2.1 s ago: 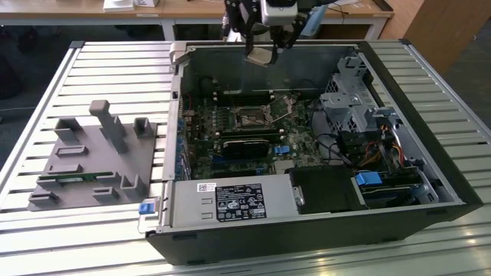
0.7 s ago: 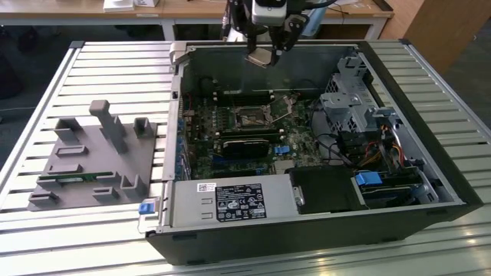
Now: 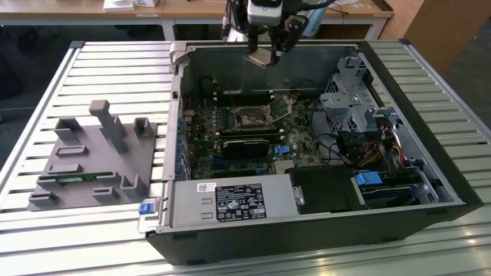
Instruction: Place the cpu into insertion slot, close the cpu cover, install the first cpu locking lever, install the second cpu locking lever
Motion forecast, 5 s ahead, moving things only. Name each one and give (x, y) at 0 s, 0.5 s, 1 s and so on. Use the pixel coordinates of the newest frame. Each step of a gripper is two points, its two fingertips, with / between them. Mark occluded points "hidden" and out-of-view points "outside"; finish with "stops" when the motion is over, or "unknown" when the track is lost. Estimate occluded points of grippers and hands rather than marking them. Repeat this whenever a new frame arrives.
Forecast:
gripper: (272, 70)/(253, 61) (272, 71)/(255, 61) (272, 72)/(256, 61) (272, 73)/(257, 61) (271, 74)/(258, 62) (271, 75)/(258, 62) (271, 75)/(258, 63) (271, 76)/(258, 64) stops

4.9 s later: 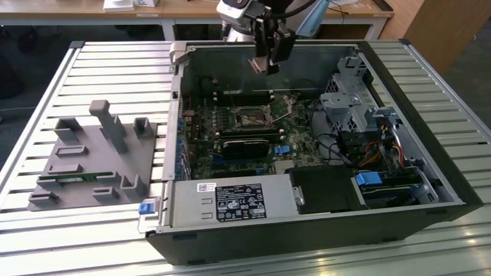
silver CPU chip: (261, 64) (261, 65) (261, 67) (261, 69) (261, 71) (261, 73) (260, 74) (260, 75) stops
gripper: (270, 80)/(261, 66) (269, 81)/(262, 67) (268, 83)/(262, 69) (268, 86)/(262, 71) (267, 88)/(262, 73) (267, 89)/(261, 75) (267, 90)/(261, 76) (267, 91)/(261, 77) stops

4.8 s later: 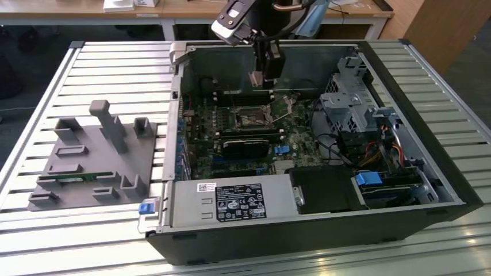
silver CPU chip: (260, 78) (260, 79) (260, 80) (259, 81) (259, 83) (259, 85) (259, 87) stops
gripper: (266, 94)/(261, 79) (266, 95)/(261, 80) (266, 96)/(260, 81) (266, 97)/(260, 82) (265, 98)/(260, 84) (265, 101)/(260, 86) (264, 102)/(260, 88) stops

